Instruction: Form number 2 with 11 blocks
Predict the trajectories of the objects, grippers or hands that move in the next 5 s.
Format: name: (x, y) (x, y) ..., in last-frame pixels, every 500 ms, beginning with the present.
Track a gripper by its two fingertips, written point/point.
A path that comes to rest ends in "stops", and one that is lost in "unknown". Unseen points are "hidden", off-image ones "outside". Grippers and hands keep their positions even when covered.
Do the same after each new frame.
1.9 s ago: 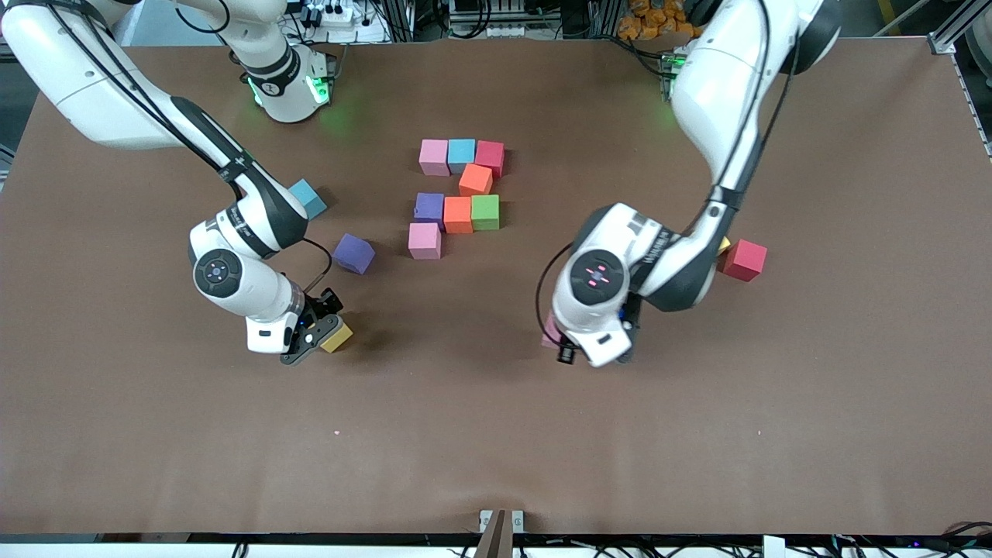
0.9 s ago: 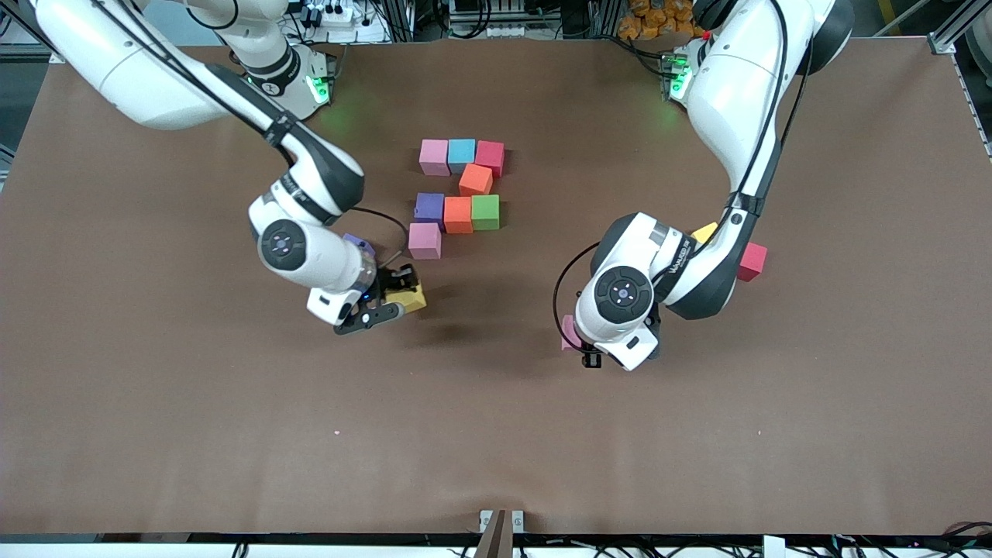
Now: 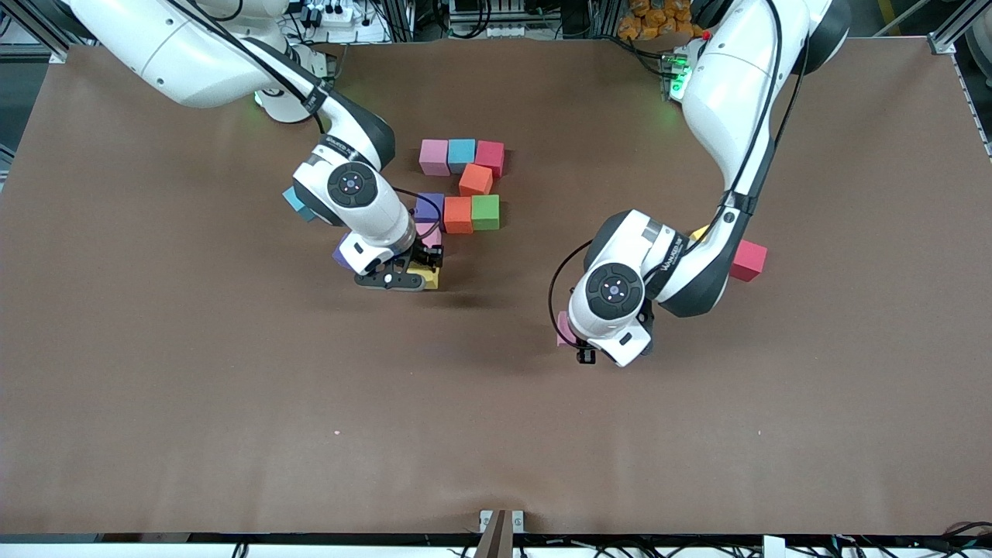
pink block: (573, 329) (573, 329) (572, 327) (568, 325) (553, 317) (538, 311) (514, 296) (481, 279) (468, 279) (459, 270) (457, 268)
robot's left gripper: (581, 345)/(581, 319) (581, 344)/(581, 318) (580, 344)/(579, 317) (575, 341)/(575, 315) (562, 333)/(561, 307) (546, 326)/(544, 301) (521, 309)/(519, 285) (486, 291)/(485, 267) (475, 292)/(473, 270) (464, 281)/(463, 259) (464, 284)/(463, 257)
robot's right gripper: (408, 268)/(432, 269) (409, 264)/(432, 264) (413, 261)/(435, 260) (411, 262)/(434, 261) (406, 262)/(436, 261) (400, 265)/(433, 264) (388, 276)/(426, 278) (345, 317)/(388, 321) (256, 342)/(305, 337) (166, 329)/(225, 322) (79, 289)/(146, 284)

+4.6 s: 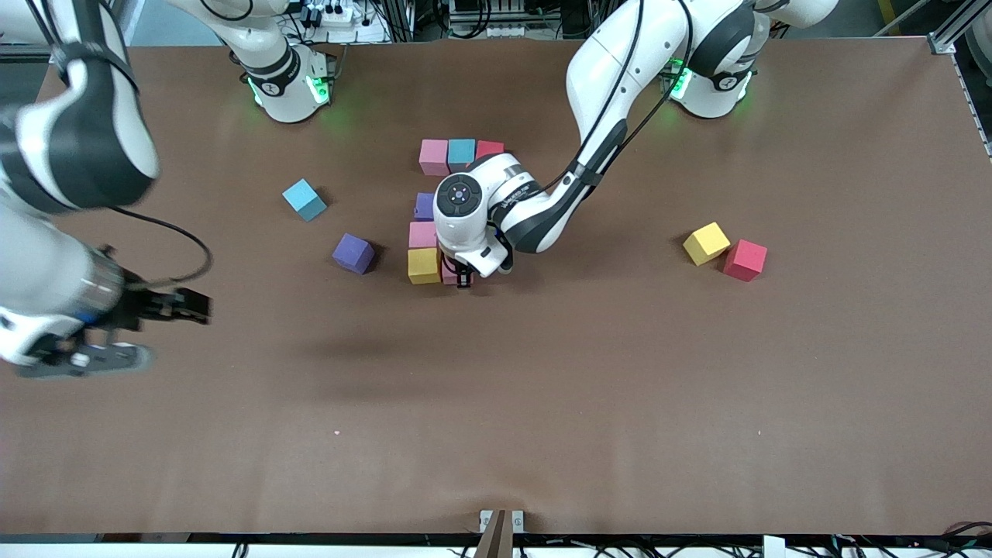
robot's left gripper: (464, 281)/(462, 259) (464, 285)/(463, 255) (459, 286)/(458, 249) (467, 276)/(466, 236) (532, 294)/(536, 251) (604, 289)/(614, 248) (668, 291)/(684, 252) (691, 264)/(720, 234) (691, 259)/(724, 234) stops
robot's right gripper: (143, 325)/(205, 318) (78, 282)/(145, 278) (74, 246)/(142, 241) (72, 207)/(140, 203) (64, 192)/(132, 190) (74, 208)/(138, 207) (52, 204)/(114, 209) (61, 199)/(120, 211) (32, 187)/(94, 194) (26, 196)/(86, 203) (22, 199)/(83, 205)

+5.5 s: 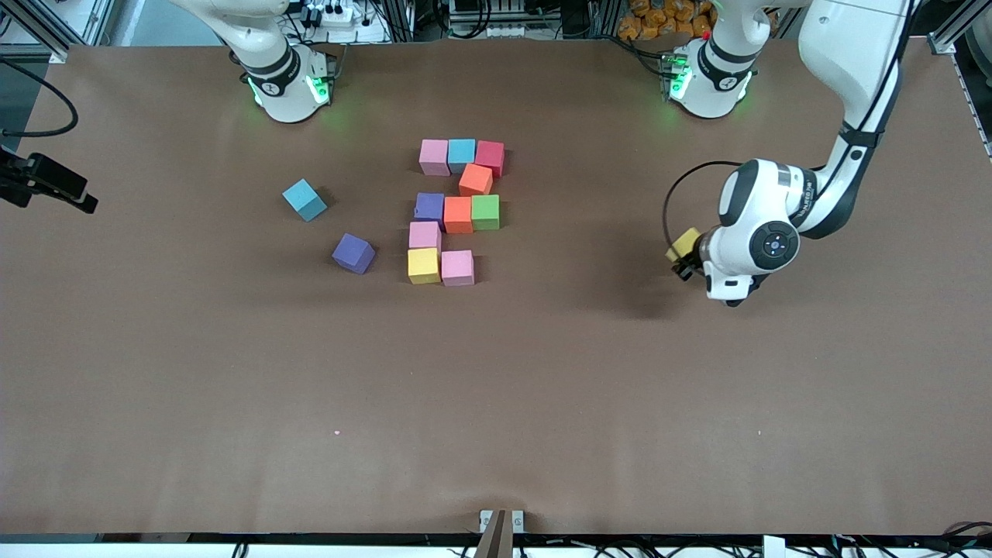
yellow block: (687, 248) (609, 265) (538, 267) (506, 265) (497, 268) (491, 269) (487, 267) stops
robot's left gripper: (678, 264)/(695, 246) (605, 288)/(612, 264) (533, 287)/(534, 262) (502, 275)/(500, 251) (496, 285)/(495, 260) (491, 282)/(490, 258) (489, 282)/(487, 258) (487, 281)/(486, 256) (485, 282)/(484, 251) (485, 286)/(484, 248) (492, 280)/(492, 239)

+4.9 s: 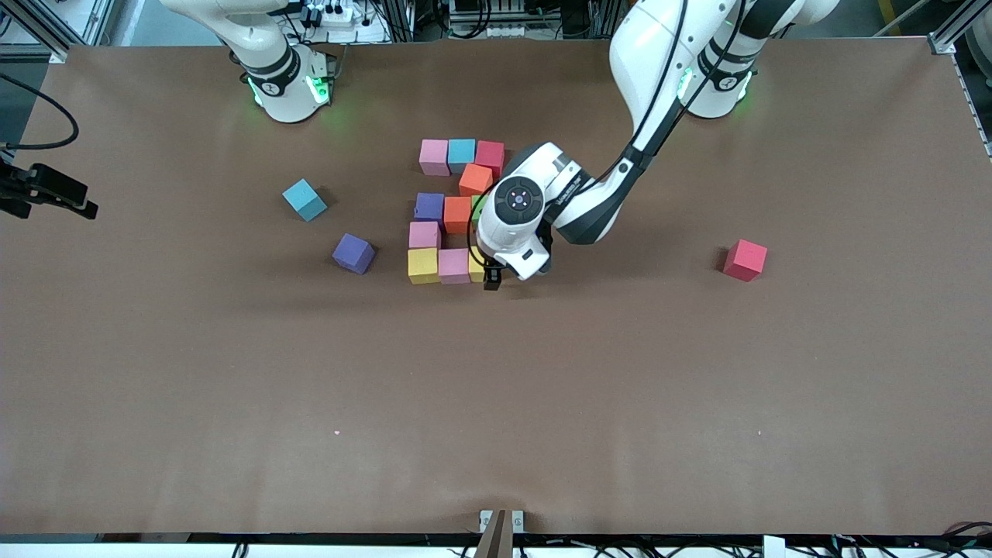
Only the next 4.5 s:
robot's left gripper: (488, 279)/(488, 239) (519, 292)/(520, 249) (582, 320)/(586, 275) (644, 306)/(659, 258) (682, 282)/(713, 242) (753, 263)/(800, 235) (789, 244)/(848, 232) (810, 219)/(878, 215) (817, 201)/(888, 203) (820, 206)/(892, 208)

